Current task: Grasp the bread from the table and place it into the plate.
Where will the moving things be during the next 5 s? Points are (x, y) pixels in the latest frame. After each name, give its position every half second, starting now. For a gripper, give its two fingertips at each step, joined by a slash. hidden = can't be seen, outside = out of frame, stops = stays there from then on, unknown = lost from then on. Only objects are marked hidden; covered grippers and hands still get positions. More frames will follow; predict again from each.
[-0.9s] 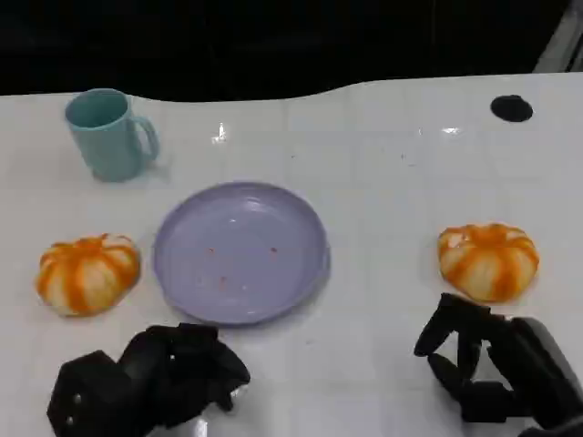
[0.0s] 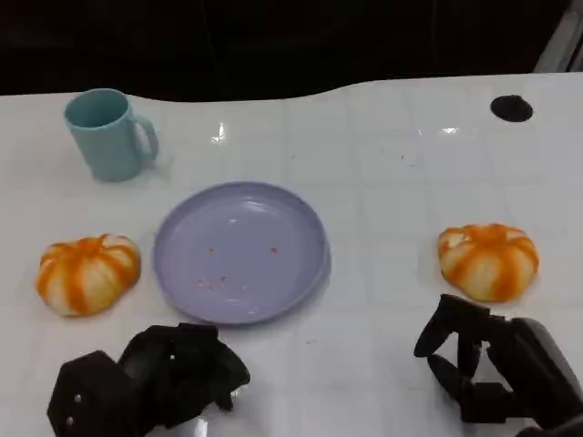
orange-striped bread bun: (488, 262) (488, 262) (488, 262) (488, 262) (488, 262) (488, 262) (488, 262) (487, 262) (493, 263) (443, 249) (386, 236)
right gripper: (429, 357)/(416, 354) (432, 341)/(420, 338) (439, 320)/(426, 291) (459, 305)/(448, 218) (480, 304)/(462, 196) (480, 304)/(451, 202) (478, 306)/(445, 216) (484, 305)/(449, 237) (478, 296)/(455, 254) (430, 287)/(409, 244) (374, 277)/(355, 234)

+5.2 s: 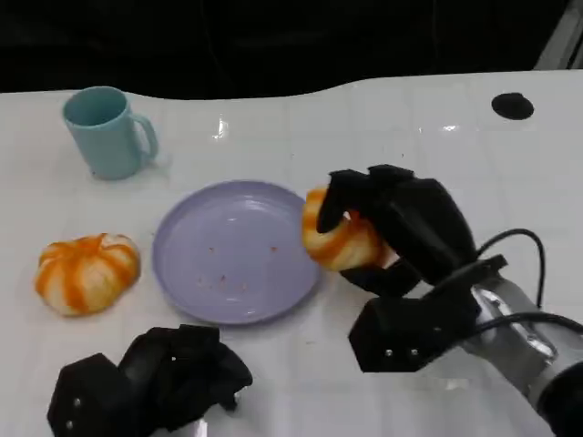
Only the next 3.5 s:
orange-striped bread bun: (351, 230) (296, 237) (267, 245) (249, 258) (232, 270) stops
right gripper: (340, 272)/(321, 230) (287, 277)/(265, 233) (284, 287)/(257, 230) (311, 303)/(277, 224) (338, 319)/(297, 218) (381, 338)/(350, 294) (425, 362)/(404, 366) (436, 374)/(416, 379)

